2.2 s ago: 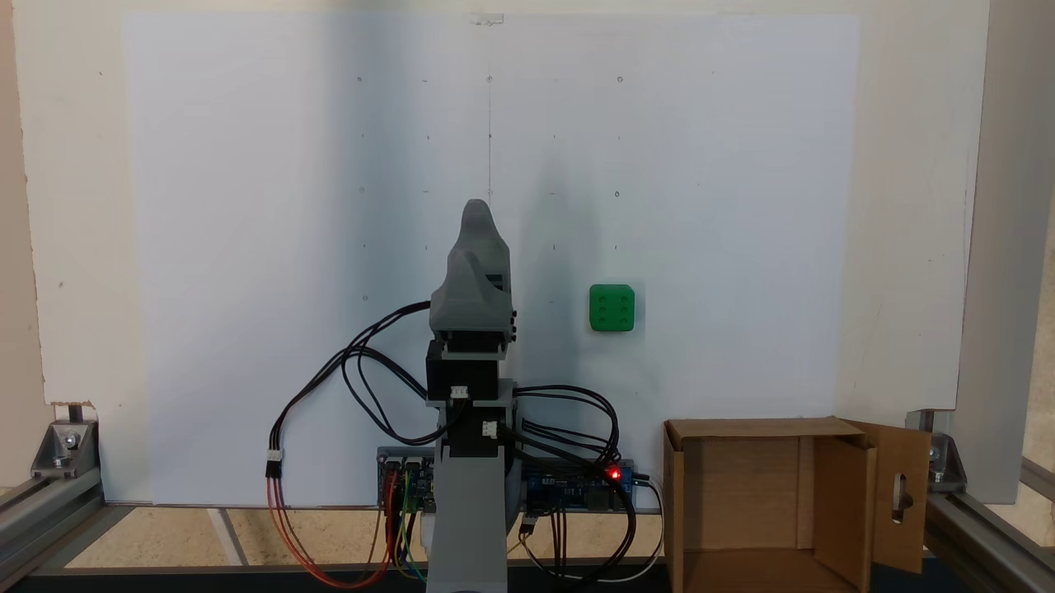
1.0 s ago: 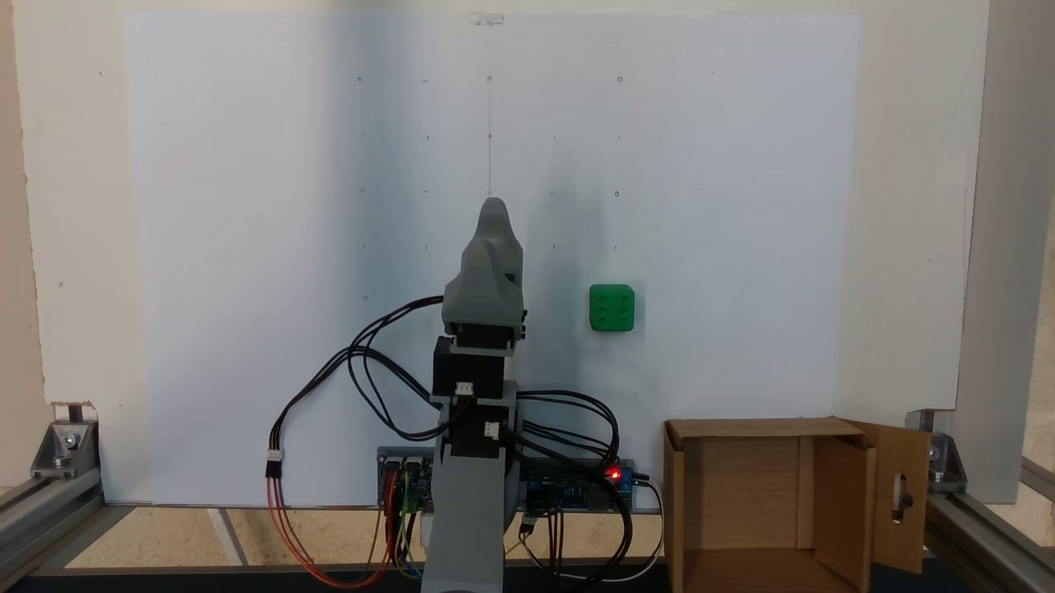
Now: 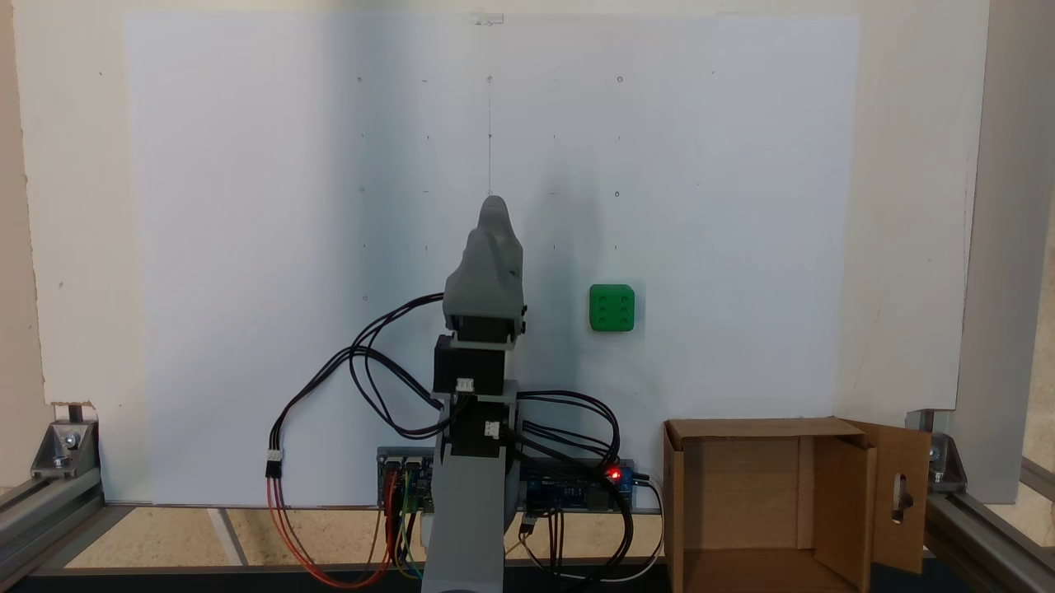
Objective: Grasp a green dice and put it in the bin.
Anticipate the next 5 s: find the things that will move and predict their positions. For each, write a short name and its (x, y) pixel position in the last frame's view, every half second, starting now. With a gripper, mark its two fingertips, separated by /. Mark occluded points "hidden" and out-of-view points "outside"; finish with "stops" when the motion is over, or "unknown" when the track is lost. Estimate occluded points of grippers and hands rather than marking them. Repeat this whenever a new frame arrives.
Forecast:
gray robot gripper: (480, 231)/(495, 199) (494, 157)/(496, 173) (522, 174)/(516, 234) (592, 237)/(567, 319) (629, 261)/(606, 344) (640, 264)/(628, 347) (632, 264)/(623, 346) (621, 264)/(613, 343) (612, 263)/(606, 341) (615, 259)/(610, 340) (620, 258)/(615, 335)

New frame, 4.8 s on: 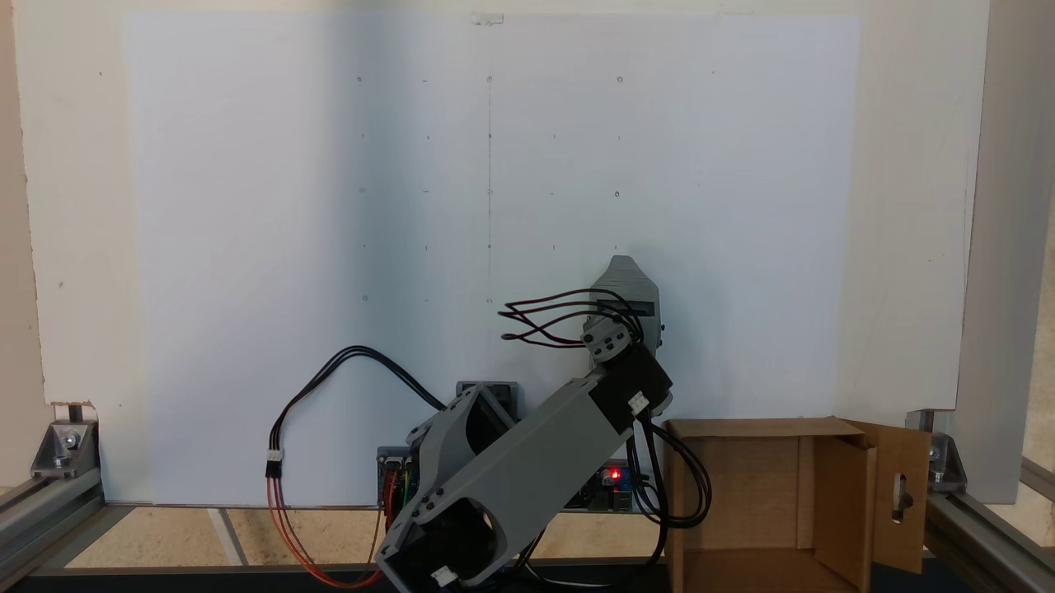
green dice: hidden hidden hidden hidden hidden hidden (687, 368) (761, 478) (766, 498) (777, 512) (778, 514)
gray robot gripper: (622, 257)/(617, 336) (617, 259)/(613, 334) (618, 254)/(615, 331) (618, 274)/(615, 330) (623, 274)/(619, 321) (641, 273)/(628, 318) (706, 357)/(673, 382) (788, 487)/(739, 480) (802, 518)/(742, 507) (907, 391)/(799, 427) (612, 159)/(580, 228)

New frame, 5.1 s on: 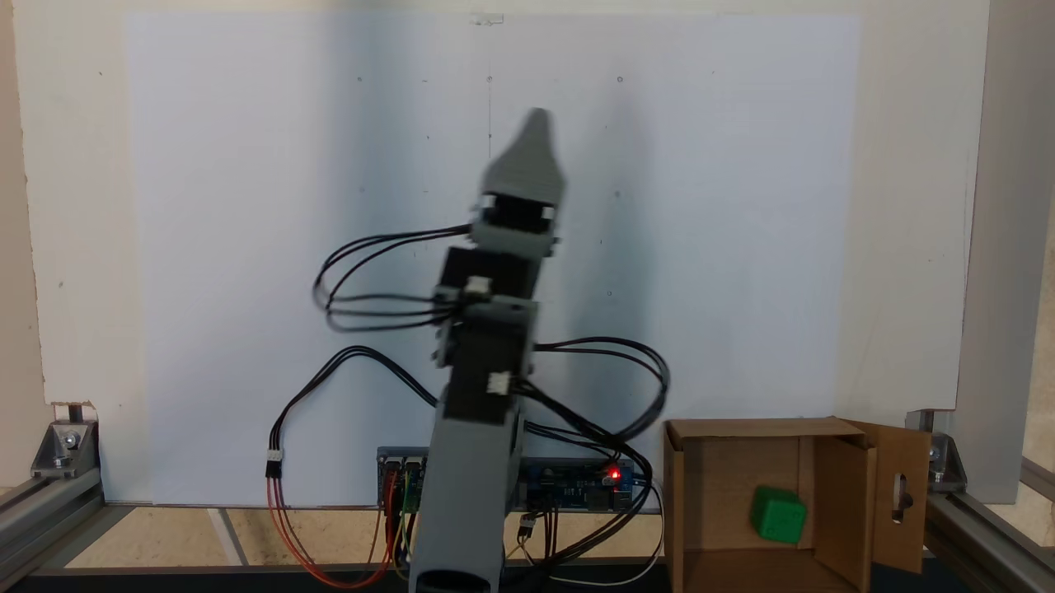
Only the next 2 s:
gray robot gripper: (541, 110)/(527, 184) (500, 144)/(498, 186) (498, 175)/(497, 192) (491, 210)/(492, 198) (490, 231)/(488, 199)

